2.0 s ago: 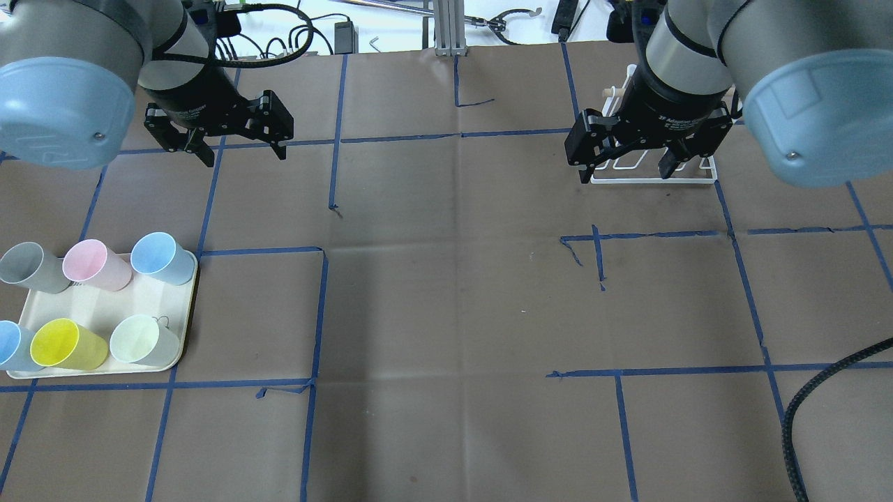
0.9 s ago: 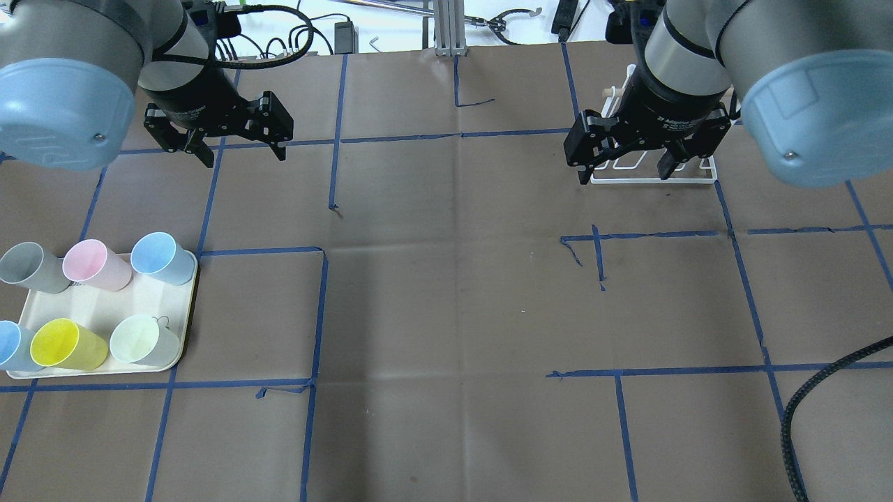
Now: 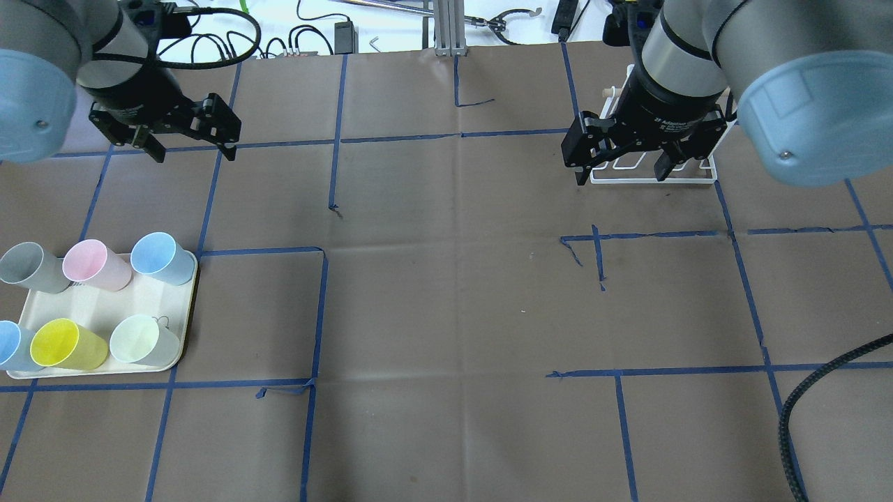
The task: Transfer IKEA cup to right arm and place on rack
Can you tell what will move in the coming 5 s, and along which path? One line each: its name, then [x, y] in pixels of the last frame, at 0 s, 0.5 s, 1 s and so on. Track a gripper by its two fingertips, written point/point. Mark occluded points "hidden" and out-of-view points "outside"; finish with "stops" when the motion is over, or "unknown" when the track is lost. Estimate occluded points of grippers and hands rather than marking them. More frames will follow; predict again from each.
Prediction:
light blue cup: [163, 259] [163, 259] [163, 259] [163, 259] [163, 259] [163, 259] [163, 262] [153, 255] [120, 220] [101, 169] [174, 121]
robot's left gripper: [167, 157]/[232, 155] [92, 174]/[156, 172] [87, 193]/[147, 190] [124, 220]/[179, 218] [144, 242]/[196, 240] [154, 252]/[204, 249] [165, 254]/[196, 253] [170, 250]/[172, 250] [138, 214]/[139, 214] [117, 158]/[119, 158] [161, 82]/[163, 81]
robot's right gripper: [581, 180]/[653, 177] [580, 177]/[651, 175] [569, 154]/[638, 152] [527, 139]/[588, 140] [495, 116]/[547, 138] [490, 106]/[520, 156] [492, 110]/[510, 166] [491, 94]/[499, 151] stops

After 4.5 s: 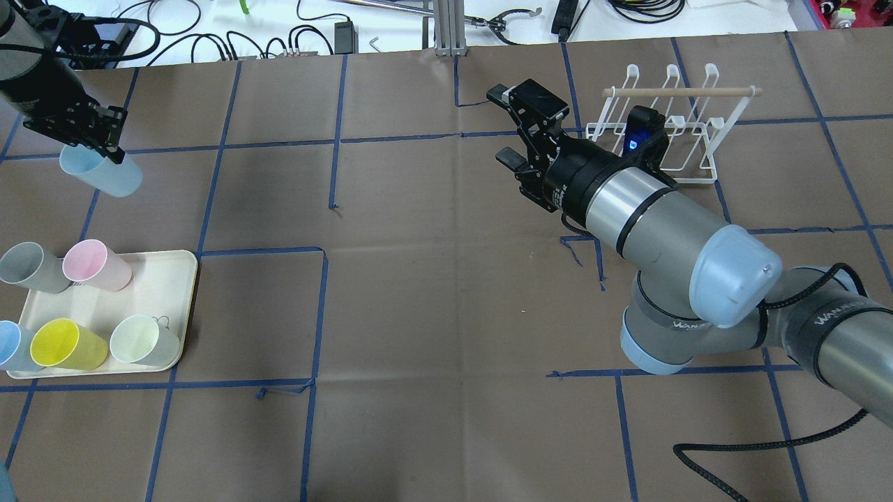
light blue cup: [100, 169] [175, 121] [249, 73] [323, 25] [392, 66] [446, 98] [458, 116] stops
robot's left gripper: [117, 157]/[119, 157] [162, 81]/[163, 80] [233, 11]/[234, 10] [329, 22]/[330, 22] [397, 76]/[399, 76] [455, 114]/[456, 114] [463, 132]/[465, 133] stops
robot's right gripper: [493, 92]/[500, 149] [492, 97]/[499, 154] [493, 96]/[500, 152] [493, 94]/[500, 151] [493, 95]/[500, 151] [494, 95]/[500, 152] [504, 101]/[507, 160] [499, 95]/[499, 157] [483, 90]/[484, 153] [466, 89]/[469, 151] [452, 80]/[457, 142]

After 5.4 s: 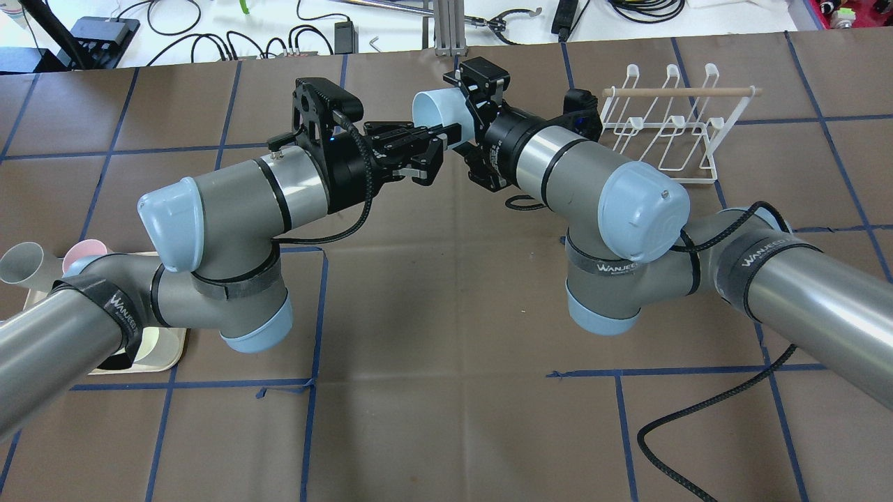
light blue cup: [453, 113] [452, 113] [452, 112] [452, 112] [459, 96] [500, 74] [549, 50] [593, 36] [632, 23] [650, 19] [646, 31]
robot's left gripper: [458, 130]/[459, 130] [458, 129]/[459, 130] [450, 122]/[462, 129] [430, 114]/[466, 134] [345, 104]/[389, 120] [260, 94]/[305, 91] [211, 87]/[266, 70] [206, 136]/[273, 125] [177, 176]/[249, 174] [134, 251]/[204, 255] [81, 295]/[144, 299]
robot's right gripper: [450, 78]/[455, 141] [448, 82]/[453, 134] [447, 82]/[451, 128] [448, 82]/[451, 129] [455, 68]/[458, 115] [495, 33]/[498, 79] [543, 16]/[561, 51] [580, 9]/[612, 27] outside [625, 19]/[665, 16] [623, 31]/[663, 27]

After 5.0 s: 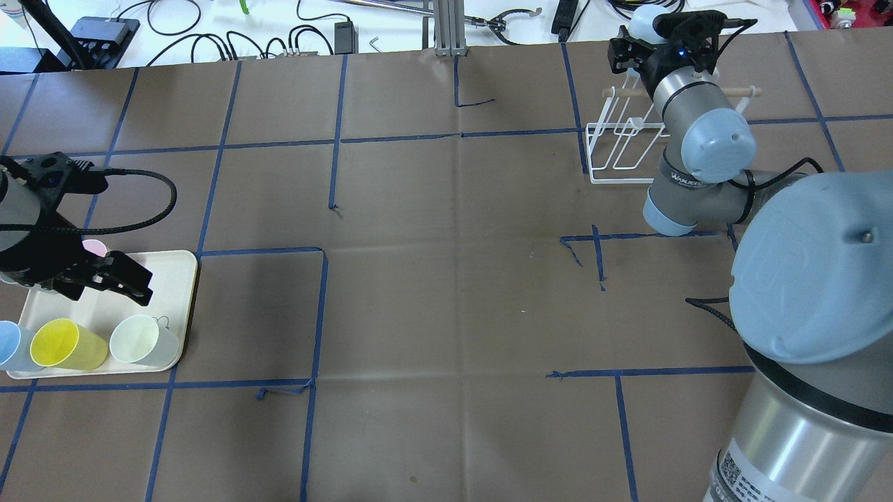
light blue cup: [646, 31] [642, 38] [641, 40] [634, 74] [627, 93] stops
off-white cup: [145, 342] [145, 342] [145, 342] [145, 342] [141, 341] [122, 326] [113, 284] [131, 182] [150, 80] [209, 49] [296, 67]
robot's left gripper: [84, 293]/[148, 298] [91, 312]/[149, 316] [119, 324]/[173, 328] [129, 338]/[178, 339] [133, 339]/[169, 339] [146, 334]/[147, 334] [110, 289]/[112, 289] [71, 184]/[72, 184] [120, 58]/[122, 58] [238, 2]/[239, 2] [317, 24]/[317, 25]
robot's right gripper: [624, 30]/[663, 27] [621, 35]/[660, 32] [619, 37]/[657, 34] [616, 41]/[658, 38] [613, 38]/[665, 34] [612, 12]/[668, 7] [588, 1]/[648, 1] [550, 23]/[602, 41] [532, 54]/[569, 89] [525, 71]/[549, 117] [528, 71]/[539, 125]

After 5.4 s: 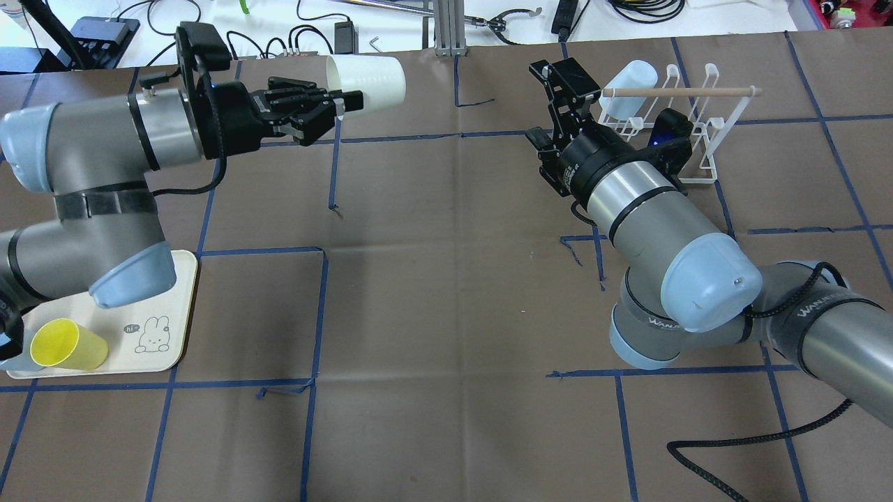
off-white cup: [367, 82] [398, 111] [415, 127] stops
robot's left gripper: [362, 96]/[363, 97] [404, 140]/[405, 141] [412, 145]/[413, 146] [413, 147]/[414, 148] [413, 147]/[414, 149] [413, 147]/[414, 148] stops
robot's right gripper: [536, 67]/[532, 128] [532, 74]/[523, 136] [494, 104]/[488, 165] [474, 115]/[471, 178] [456, 107]/[454, 171] [447, 93]/[445, 159] [440, 84]/[438, 149] [431, 83]/[430, 148] [424, 87]/[424, 153] [420, 92]/[421, 148] [418, 96]/[419, 144]

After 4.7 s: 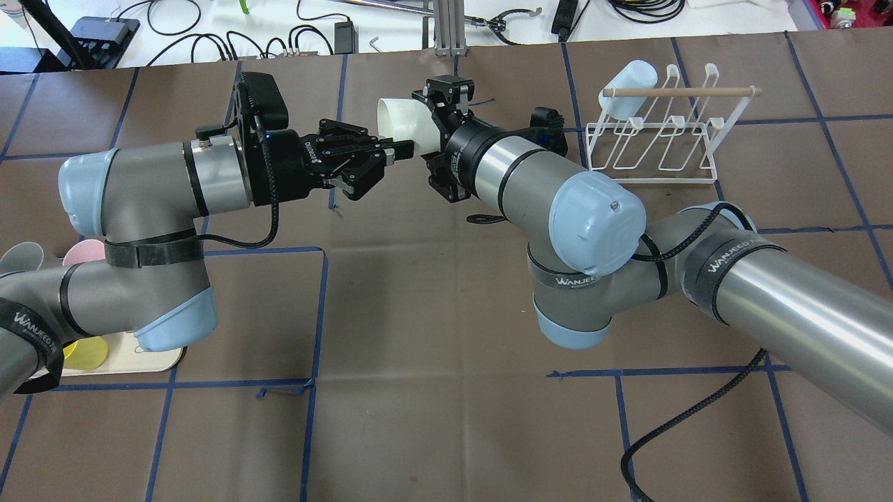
off-white cup: [414, 127] [413, 127] [413, 126] [431, 107] [497, 70] [572, 58] [637, 40] [686, 24] [711, 27] [722, 38] [723, 50]
robot's left gripper: [413, 146]/[414, 147] [403, 135]/[415, 150] [369, 119]/[397, 147] [281, 88]/[313, 103] [237, 67]/[282, 60] [223, 100]/[283, 84] [193, 168]/[262, 156] [194, 179]/[263, 168] stops
robot's right gripper: [419, 96]/[419, 144] [418, 97]/[418, 144] [417, 97]/[418, 143] [439, 74]/[440, 121] [501, 35]/[511, 77] [569, 19]/[591, 50] [629, 11]/[664, 24] outside [697, 2]/[733, 4] [708, 21]/[743, 21] [706, 33]/[742, 33]

